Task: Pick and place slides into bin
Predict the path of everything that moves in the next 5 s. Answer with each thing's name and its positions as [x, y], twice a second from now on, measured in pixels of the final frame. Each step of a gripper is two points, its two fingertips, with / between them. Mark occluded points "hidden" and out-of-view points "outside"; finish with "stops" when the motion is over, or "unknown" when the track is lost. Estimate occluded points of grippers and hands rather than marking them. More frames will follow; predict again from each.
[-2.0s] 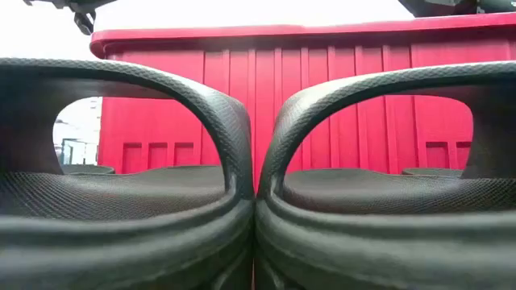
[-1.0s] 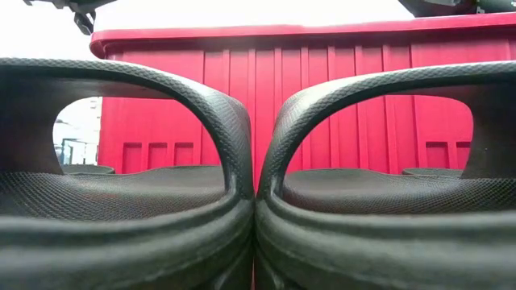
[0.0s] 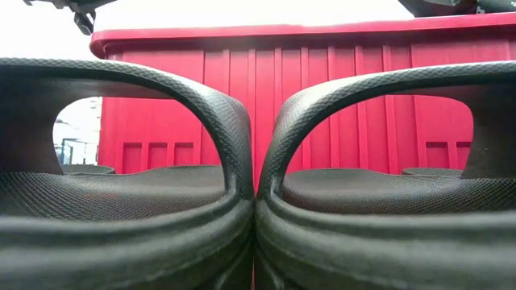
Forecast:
left gripper: [85, 34]/[90, 33] [85, 34]/[90, 33] [87, 31]/[92, 30] [88, 16]/[93, 15] [93, 14]/[98, 14] [92, 21]/[98, 21] [91, 28]/[96, 28] stops
right gripper: [427, 44]/[434, 44] [427, 44]/[434, 44] [427, 42]/[434, 42] [418, 21]/[424, 22] outside outside outside [476, 4]/[480, 4] [493, 6]/[497, 6] [508, 4]/[512, 3] outside

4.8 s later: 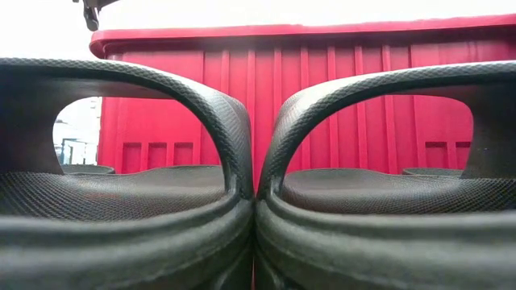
left gripper: [90, 30]/[96, 30] [90, 30]/[95, 30] [89, 31]/[95, 31] [89, 31]/[95, 31] [89, 31]/[95, 31] [89, 31]/[95, 31] [86, 39]/[91, 39] [83, 46]/[88, 46] stops
right gripper: outside outside outside outside outside outside outside [359, 74]/[371, 74] [355, 105]/[367, 105] [355, 117]/[367, 117] [343, 117]/[391, 117]

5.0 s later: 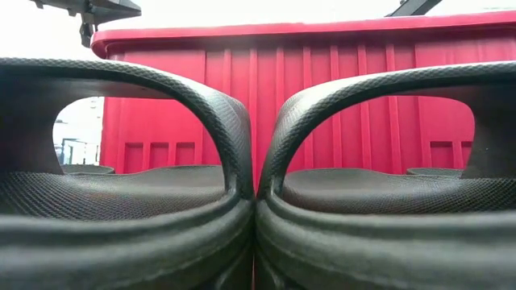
left gripper: [84, 47]/[89, 47] [84, 47]/[89, 47] [84, 47]/[89, 47] [86, 42]/[91, 42] [87, 38]/[92, 38] [92, 30]/[97, 30] [98, 20]/[104, 21] [99, 18]/[104, 18] [100, 16]/[105, 16] [100, 18]/[106, 18] [100, 20]/[106, 21]
right gripper: [343, 117]/[391, 117] [343, 107]/[391, 107] [346, 85]/[394, 85] [347, 45]/[395, 45] outside outside outside outside outside outside outside

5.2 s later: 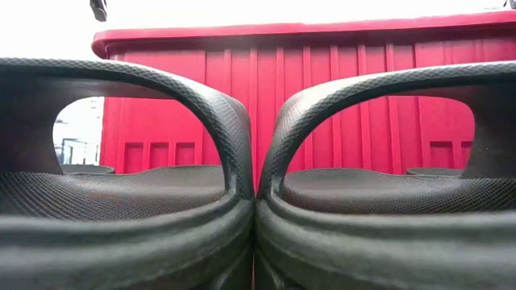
left gripper: [100, 20]/[106, 21] [100, 21]/[105, 21] [99, 22]/[105, 22] [101, 16]/[106, 16] [99, 13]/[105, 13] [97, 15]/[102, 15] [97, 18]/[102, 18] [95, 24]/[101, 25] [94, 28]/[99, 29] stops
right gripper: outside outside outside outside outside outside [352, 28]/[364, 28] [338, 64]/[350, 64] [331, 98]/[343, 98] [327, 103]/[354, 103] [323, 101]/[368, 101]

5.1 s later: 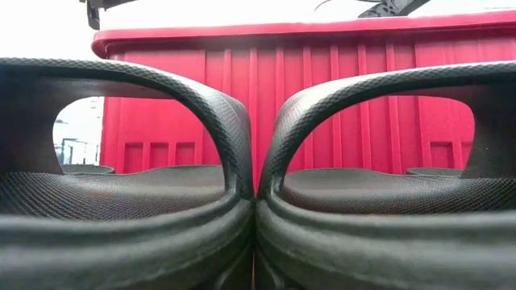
left gripper: [93, 29]/[98, 29] [92, 29]/[98, 29] [92, 29]/[98, 29] [92, 29]/[98, 29] [100, 19]/[105, 19] [107, 6]/[112, 6] [106, 2]/[111, 2] [93, 10]/[99, 10] [96, 4]/[101, 4] outside outside
right gripper: [322, 101]/[371, 101] [343, 77]/[387, 77] [363, 52]/[403, 52] [383, 28]/[419, 28] [382, 16]/[400, 16] [377, 8]/[383, 8] outside outside outside outside outside

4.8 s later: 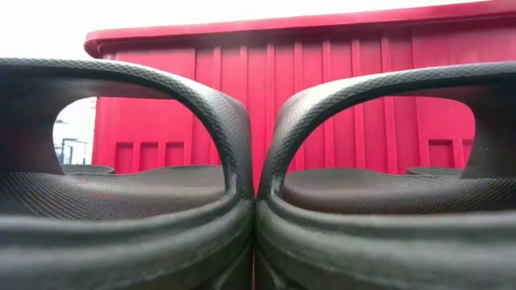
black slide sandal: [462, 176] [462, 176] [462, 176] [462, 176] [463, 177] [463, 173] [474, 124] [497, 98] hidden hidden [372, 3]
left gripper: outside [90, 1]/[95, 1] [91, 1]/[96, 1] [92, 3]/[97, 3] [91, 5]/[97, 5] [91, 6]/[97, 6] [91, 6]/[97, 6] [91, 7]/[97, 7] [91, 7]/[97, 7] [91, 8]/[96, 8] [89, 12]/[94, 12]

